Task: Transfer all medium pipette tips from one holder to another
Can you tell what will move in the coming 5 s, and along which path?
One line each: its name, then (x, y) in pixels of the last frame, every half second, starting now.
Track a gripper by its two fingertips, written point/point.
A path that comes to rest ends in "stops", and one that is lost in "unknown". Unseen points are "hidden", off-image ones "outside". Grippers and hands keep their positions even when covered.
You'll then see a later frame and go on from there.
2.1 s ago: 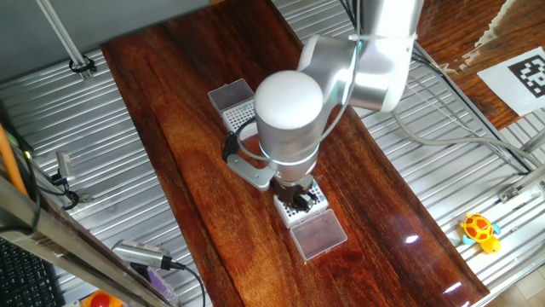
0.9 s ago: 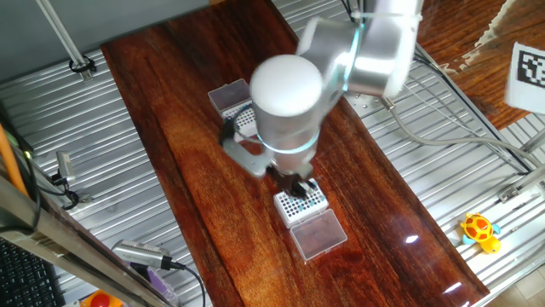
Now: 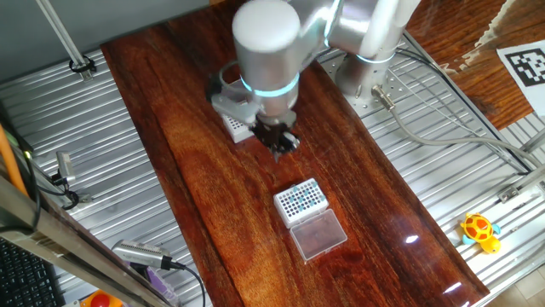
blue pipette tip: (276, 156) (269, 146) (261, 133) (250, 113) (249, 113) (249, 100) (248, 101) (247, 102) stops
gripper: (277, 152)/(275, 151) (263, 130)/(261, 129) (261, 128)/(259, 127) (250, 108)/(248, 107) (248, 108)/(246, 107) (246, 96)/(245, 95) (244, 99)/(243, 98) stops

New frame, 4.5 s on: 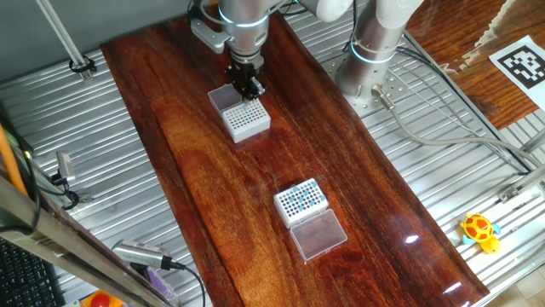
gripper: (246, 101)/(245, 100) (246, 102)/(245, 101) (246, 104)/(243, 101) (250, 108)/(244, 104) (255, 123)/(255, 123) (256, 122)/(256, 122) (269, 140)/(269, 140) (272, 148)/(272, 148) (285, 172)/(285, 172) (289, 177)/(289, 177) (295, 191)/(289, 186)

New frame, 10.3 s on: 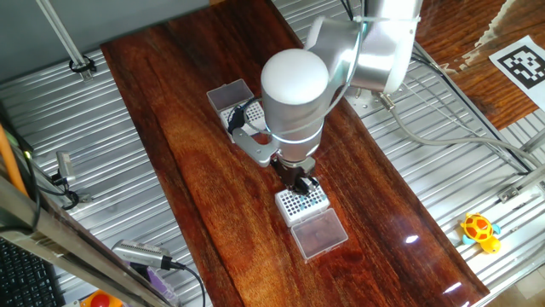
blue pipette tip: (301, 198) (301, 194) (302, 191) (291, 169) (280, 152) (272, 132) (269, 125) (257, 114) (254, 109) (252, 106) (250, 105)
gripper: (295, 189)/(293, 188) (296, 182)/(295, 181) (296, 183)/(294, 182) (288, 169)/(286, 168) (280, 147)/(279, 146) (272, 126)/(270, 125) (267, 118)/(266, 117) (255, 109)/(253, 108) (253, 104)/(252, 103) (251, 105)/(249, 104) (249, 102)/(247, 101)

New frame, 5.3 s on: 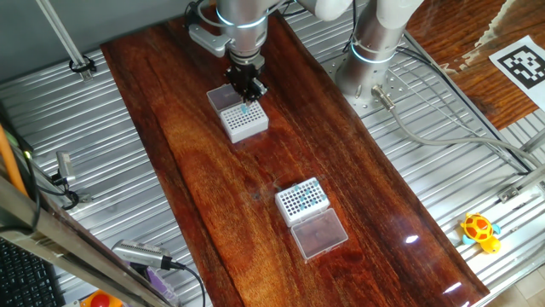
gripper: (248, 102)/(246, 101) (247, 103)/(245, 102) (246, 103)/(244, 102) (245, 103)/(244, 102) (245, 104)/(244, 103) (245, 105)/(244, 104) (245, 106)/(243, 105) (245, 106)/(243, 105) (246, 107)/(243, 105) (247, 109)/(241, 105) (250, 116)/(245, 113)

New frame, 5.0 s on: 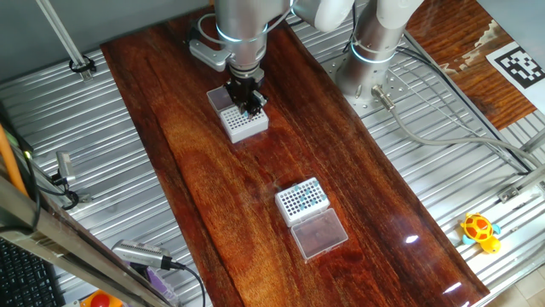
gripper: (250, 116)/(244, 112) (250, 115)/(245, 112) (250, 116)/(245, 112) (250, 116)/(245, 112) (249, 107)/(244, 103) (256, 105)/(250, 101) (259, 115)/(254, 111) (265, 138)/(260, 134) (264, 136)/(263, 136) (279, 165)/(273, 161) (280, 165)/(279, 165)

